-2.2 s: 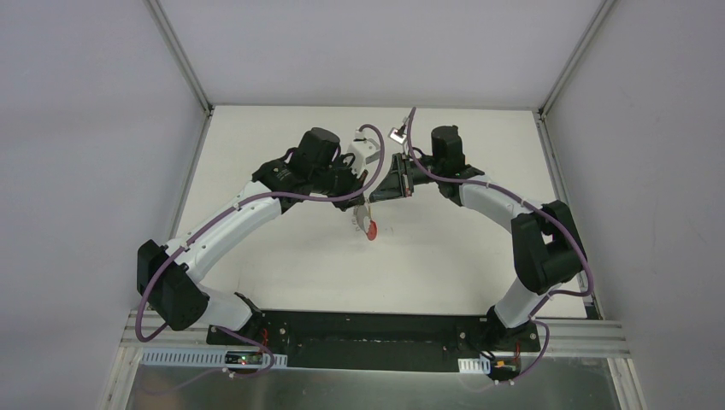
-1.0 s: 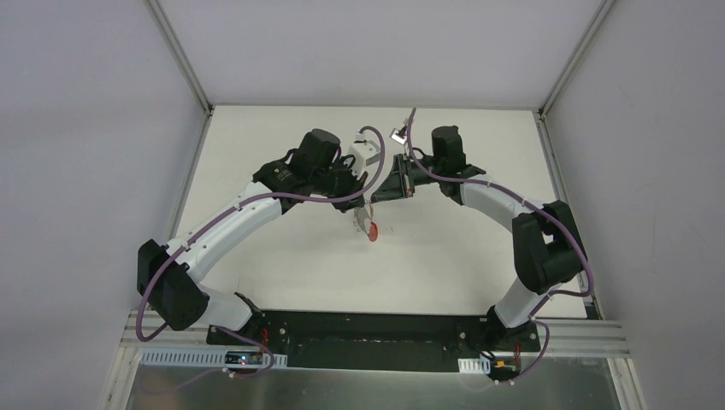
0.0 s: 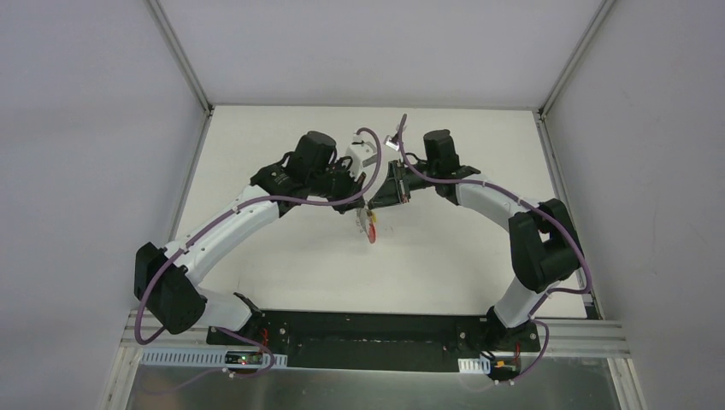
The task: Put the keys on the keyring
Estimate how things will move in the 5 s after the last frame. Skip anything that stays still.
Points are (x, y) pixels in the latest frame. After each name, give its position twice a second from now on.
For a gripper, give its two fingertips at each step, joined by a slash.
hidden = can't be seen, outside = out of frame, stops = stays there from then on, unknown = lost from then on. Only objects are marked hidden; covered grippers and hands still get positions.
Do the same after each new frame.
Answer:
metal keyring with red grip: (366, 224) (366, 223) (371, 232) (382, 223) (384, 220) (381, 221) (382, 218) (383, 217) (385, 216) (384, 220) (382, 224)
key with yellow tag: (372, 215) (369, 213) (376, 222) (388, 215) (392, 209) (390, 208) (391, 208) (391, 208) (392, 206) (390, 213) (390, 218)
robot's left gripper: (365, 203)/(366, 204) (367, 201)/(367, 202) (374, 206)/(375, 207) (385, 198)/(385, 199) (388, 193)/(388, 194) (387, 194)/(388, 195) (387, 191)/(387, 191) (388, 189)/(388, 190) (384, 186)/(385, 189) (381, 182)/(383, 190) (386, 186)/(386, 194)
robot's right gripper: (368, 205)/(368, 205) (371, 202)/(371, 200) (383, 198)/(382, 192) (386, 200)/(385, 195) (388, 198)/(387, 195) (390, 196)/(390, 193) (390, 197)/(389, 195) (389, 194)/(389, 194) (390, 194)/(390, 194) (389, 203)/(389, 203) (388, 205)/(388, 205)

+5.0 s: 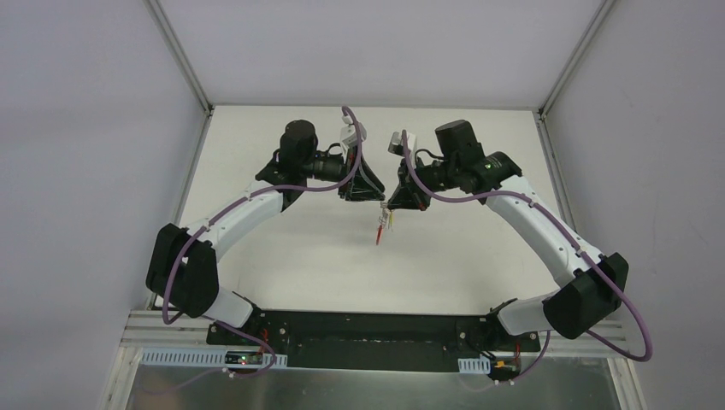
key with yellow tag: (390, 219) (389, 218) (390, 220) (391, 213) (394, 204) (394, 200) (396, 201) (394, 204) (390, 206) (388, 207) (395, 203)
robot's right gripper: (388, 205)/(388, 205) (388, 206)/(388, 206) (388, 206)/(388, 206) (387, 204)/(388, 201) (401, 195)/(403, 191) (400, 194)/(400, 190) (398, 193)/(398, 191) (397, 195)/(397, 195) (397, 198)/(397, 198) (390, 205)/(390, 202) (403, 199)/(404, 193)

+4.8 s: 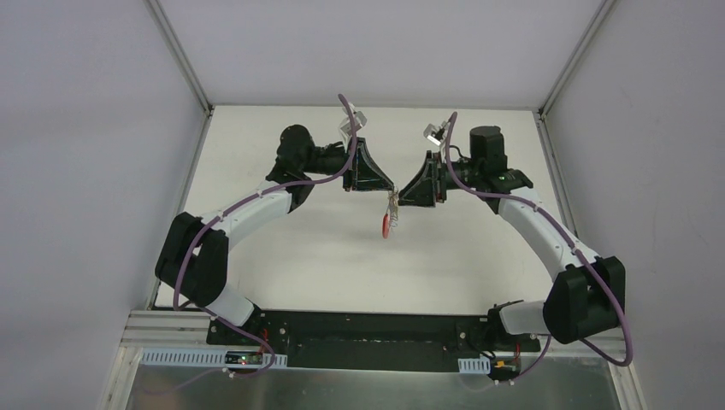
metal keyring with red grip: (390, 215) (388, 218) (387, 220) (386, 219) (388, 222) (387, 221) (387, 221) (387, 221) (385, 220) (383, 225) (381, 230)
key with yellow tag: (395, 202) (393, 207) (392, 210) (392, 211) (394, 212) (394, 211) (394, 212) (395, 212) (395, 205) (393, 210) (390, 217)
robot's left gripper: (394, 184)/(394, 185) (394, 187)/(394, 187) (390, 191)/(390, 192) (391, 191)/(391, 191) (392, 193)/(392, 193) (392, 193)/(392, 194) (392, 193)/(392, 194) (392, 193)/(392, 193) (385, 194)/(387, 198) (382, 195)/(384, 202) (382, 198)/(384, 203)
robot's right gripper: (398, 201)/(399, 196) (404, 194)/(405, 188) (399, 192)/(400, 186) (396, 198)/(397, 194) (392, 198)/(392, 196) (391, 199)/(392, 197) (391, 200)/(391, 198) (391, 200)/(391, 200) (388, 197)/(388, 197) (385, 207)/(385, 207) (385, 208)/(385, 208)

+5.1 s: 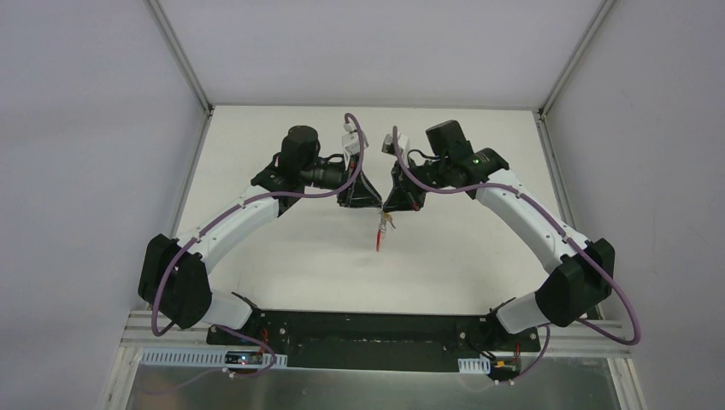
metal keyring with red grip: (381, 231) (379, 229) (380, 226) (382, 224) (391, 215) (390, 210) (389, 210) (387, 210) (383, 210) (386, 209) (389, 208)
key with yellow tag: (390, 219) (389, 219) (389, 215) (391, 211) (396, 203) (397, 200) (395, 200) (392, 203) (389, 204) (394, 198) (393, 198)
robot's left gripper: (383, 197)/(384, 202) (383, 198)/(384, 202) (384, 199)/(384, 200) (386, 196)/(386, 197) (393, 186)/(393, 187) (393, 180)/(393, 181) stops
robot's right gripper: (384, 209)/(384, 209) (384, 207)/(384, 207) (384, 206)/(384, 206) (391, 196)/(392, 193) (396, 189)/(396, 186) (396, 189)/(396, 188) (395, 190)/(396, 189) (394, 192)/(394, 191) (391, 199)/(392, 195) (398, 188)/(400, 185) (394, 188)/(395, 185)

